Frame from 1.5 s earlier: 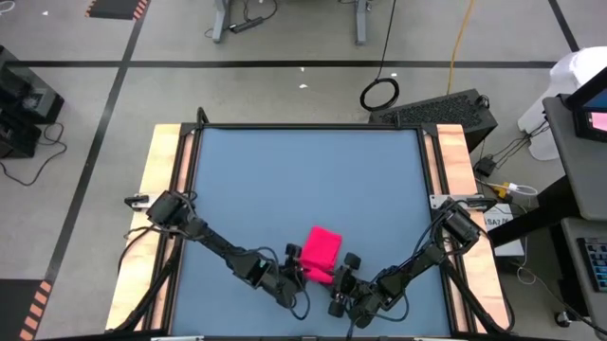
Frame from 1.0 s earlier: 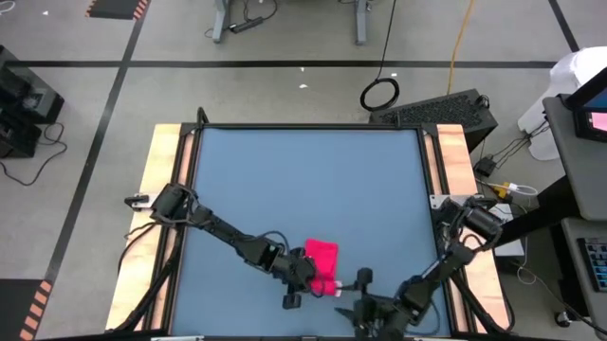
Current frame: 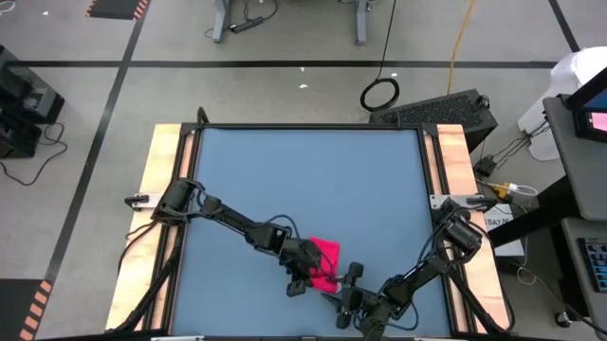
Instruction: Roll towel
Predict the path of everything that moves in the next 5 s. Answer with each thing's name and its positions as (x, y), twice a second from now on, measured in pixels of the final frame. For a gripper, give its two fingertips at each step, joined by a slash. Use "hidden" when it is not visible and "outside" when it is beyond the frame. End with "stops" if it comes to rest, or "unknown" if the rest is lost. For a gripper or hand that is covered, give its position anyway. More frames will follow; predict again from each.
pink towel: (322, 265) (321, 266) (319, 267) (317, 268) (316, 270) (315, 271) (317, 272) (318, 274) (316, 272) (314, 271) (309, 273)
robot's left gripper: (310, 283)/(309, 285) (312, 279)/(311, 288) (307, 275)/(302, 292) (307, 276)/(303, 293) (307, 277)/(303, 293) (305, 281)/(304, 289) (304, 286)/(304, 289) (302, 287)/(302, 290) (304, 287)/(303, 292) (302, 282)/(299, 301) (303, 282)/(300, 303)
robot's right gripper: (321, 292)/(325, 279) (323, 289)/(326, 277) (323, 288)/(326, 281) (321, 293)/(324, 285) (320, 294)/(323, 287) (321, 297)/(323, 288) (326, 311)/(329, 294) (320, 298)/(323, 285) (319, 292)/(323, 279) (320, 288)/(322, 281) (316, 291)/(318, 285)

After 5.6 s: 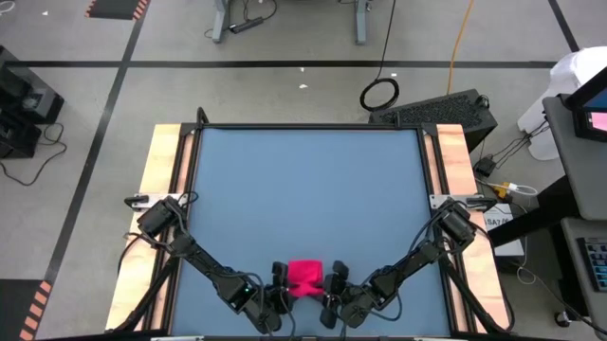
pink towel: (304, 278) (301, 279) (298, 280) (295, 280) (294, 280) (293, 282) stops
robot's left gripper: (300, 286)/(298, 298) (292, 288)/(292, 291) (287, 293)/(287, 296) (285, 290)/(285, 293) (285, 286)/(285, 296) (283, 280)/(282, 307) (282, 293)/(279, 316) (282, 289)/(281, 305) (277, 291)/(277, 294) stops
robot's right gripper: (311, 295)/(313, 289) (320, 314)/(319, 299) (313, 311)/(312, 298) (305, 298)/(305, 285) (307, 296)/(307, 288) (306, 302)/(307, 297) (304, 301)/(305, 296) (304, 301)/(305, 296) (313, 307)/(313, 289) (304, 302)/(304, 288) (301, 298)/(301, 286)

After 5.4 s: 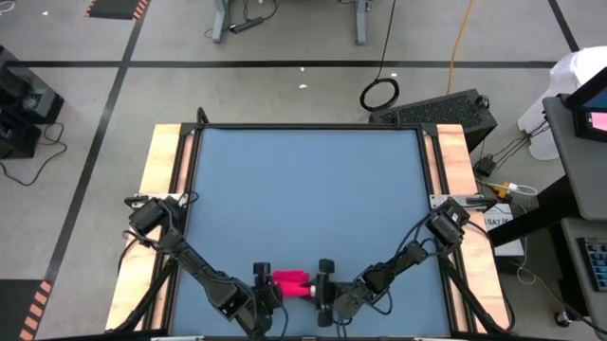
robot's left gripper: (280, 286)/(280, 298) (271, 290)/(269, 310) (272, 289)/(271, 302) (274, 297)/(274, 300) (274, 295)/(274, 297) (272, 290)/(271, 293) (272, 290)/(272, 292) (272, 284)/(272, 291) (278, 293)/(276, 312) (276, 284)/(274, 299) (276, 279)/(276, 282)
robot's right gripper: (302, 295)/(302, 285) (299, 299)/(299, 292) (297, 297)/(297, 291) (300, 296)/(300, 287) (307, 303)/(307, 289) (297, 295)/(296, 281) (292, 288)/(291, 275) (293, 288)/(293, 282) (295, 295)/(295, 291) stops

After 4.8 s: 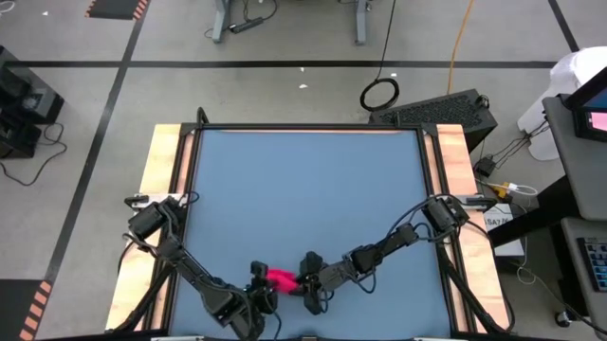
pink towel: (281, 280) (284, 274) (286, 270) (288, 267) (288, 271) (287, 278) (288, 284) (295, 284) (300, 283) stops
robot's left gripper: (277, 283)/(277, 289) (278, 279)/(278, 280) (283, 275)/(283, 277) (285, 274)/(285, 277) (276, 272)/(275, 287) (278, 279)/(275, 294) (279, 280)/(277, 288) (281, 284)/(280, 287) (287, 284)/(286, 287) (289, 280)/(289, 283) (291, 265)/(290, 277)
robot's right gripper: (295, 298)/(296, 291) (306, 299)/(306, 281) (302, 293)/(304, 277) (297, 277)/(298, 269) (299, 282)/(301, 278) (297, 293)/(298, 288) (298, 296)/(298, 291) (307, 309)/(305, 293) (308, 299)/(309, 282) (309, 292)/(310, 282) (310, 294)/(311, 288)

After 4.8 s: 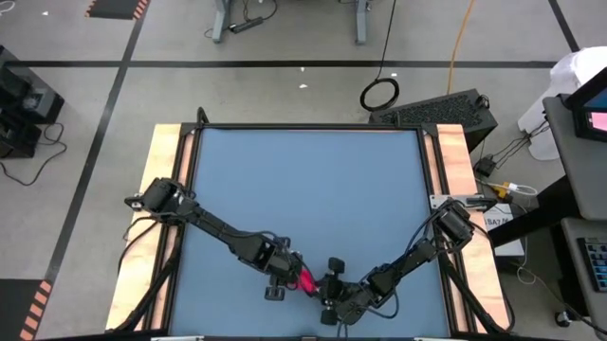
robot's left gripper: (289, 270)/(288, 277) (298, 279)/(294, 292) (295, 278)/(292, 288) (294, 285)/(293, 287) (294, 283)/(293, 287) (295, 283)/(294, 287) (297, 272)/(295, 281) (309, 281)/(304, 294) (302, 285)/(302, 285) (295, 280)/(294, 280) (286, 277)/(286, 277)

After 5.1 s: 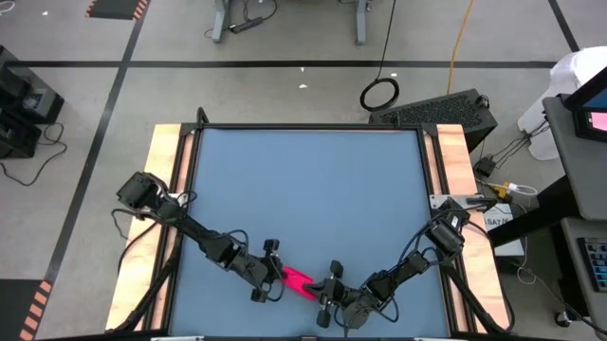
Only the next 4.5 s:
robot's left gripper: (286, 277)/(285, 277) (284, 276)/(284, 277) (284, 276)/(284, 277) (288, 275)/(288, 276) (288, 272)/(288, 272) (287, 274)/(287, 275) (286, 274)/(286, 275) (287, 269)/(287, 269) (281, 236)/(281, 236) (285, 219)/(285, 219)
robot's right gripper: (305, 288)/(305, 288) (306, 292)/(306, 292) (310, 296)/(310, 296) (318, 296)/(318, 296) (322, 303)/(322, 303) (314, 289)/(314, 289) (316, 290)/(316, 290) (329, 284)/(329, 284) (358, 259)/(358, 259) (371, 237)/(371, 237)

